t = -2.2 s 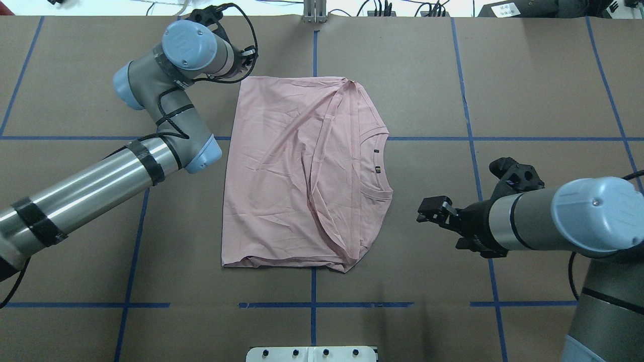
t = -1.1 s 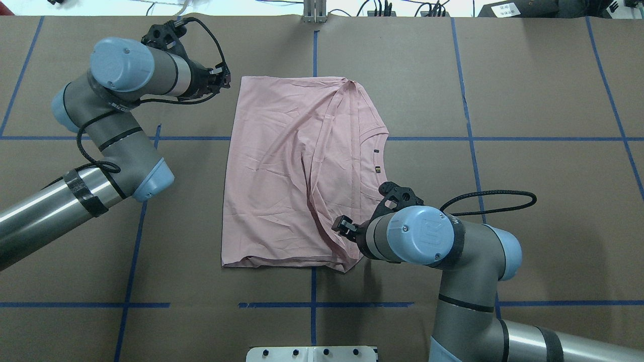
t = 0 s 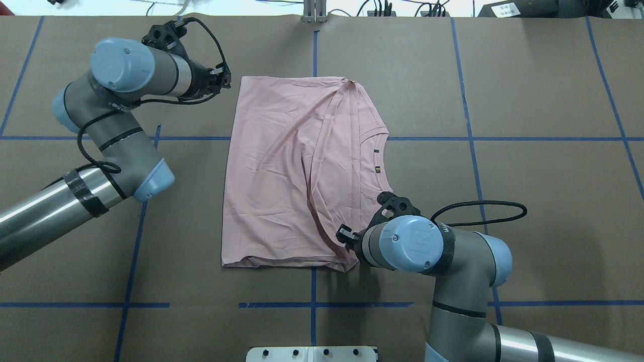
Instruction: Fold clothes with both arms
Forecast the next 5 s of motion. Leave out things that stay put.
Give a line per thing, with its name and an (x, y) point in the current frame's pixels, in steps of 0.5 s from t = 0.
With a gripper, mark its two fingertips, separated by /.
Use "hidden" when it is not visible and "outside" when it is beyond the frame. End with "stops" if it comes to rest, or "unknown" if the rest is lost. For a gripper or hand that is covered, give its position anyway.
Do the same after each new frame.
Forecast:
pink T-shirt: (303, 172) (303, 172) (305, 175) (306, 176) (306, 176) (306, 176) (306, 176) (308, 181) (318, 203) (320, 182) (322, 164)
robot's left gripper: (219, 90)/(229, 85) (228, 102)/(238, 96) (226, 179)/(238, 169) (227, 236)/(241, 223) (223, 255)/(239, 242) (224, 266)/(240, 253) (227, 267)/(237, 259) (235, 266)/(235, 266) (233, 276)/(233, 275) (237, 202)/(237, 202) (231, 150)/(231, 150)
robot's right gripper: (351, 245)/(359, 250) (354, 246)/(355, 247) (359, 246)/(359, 246) (359, 246)/(359, 246) (359, 245)/(359, 245) (359, 245)/(359, 246) (359, 246)/(359, 246) (362, 246)/(362, 247) (380, 260)/(380, 261) (377, 187)/(377, 188) (373, 134)/(374, 134)

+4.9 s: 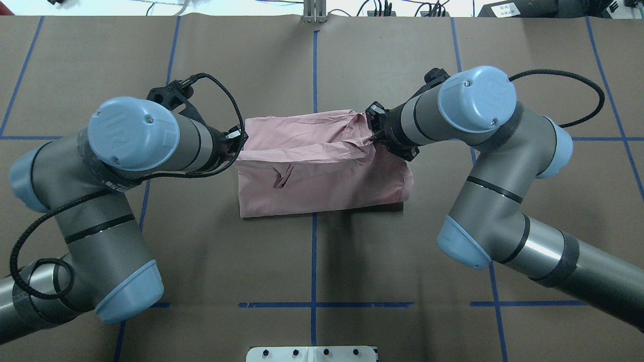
pink T-shirt: (322, 165) (321, 162) (317, 157) stops
robot's left gripper: (232, 155)/(232, 154) (231, 143)/(231, 143) (236, 115)/(237, 115) (216, 92)/(229, 87) (173, 81)/(188, 78) (44, 66)/(61, 67) outside outside outside outside outside
robot's right gripper: (373, 139)/(373, 139) (372, 126)/(372, 127) (363, 115)/(363, 116) (370, 79)/(387, 91) (436, 60)/(468, 75) (560, 46)/(594, 53) outside outside outside outside outside

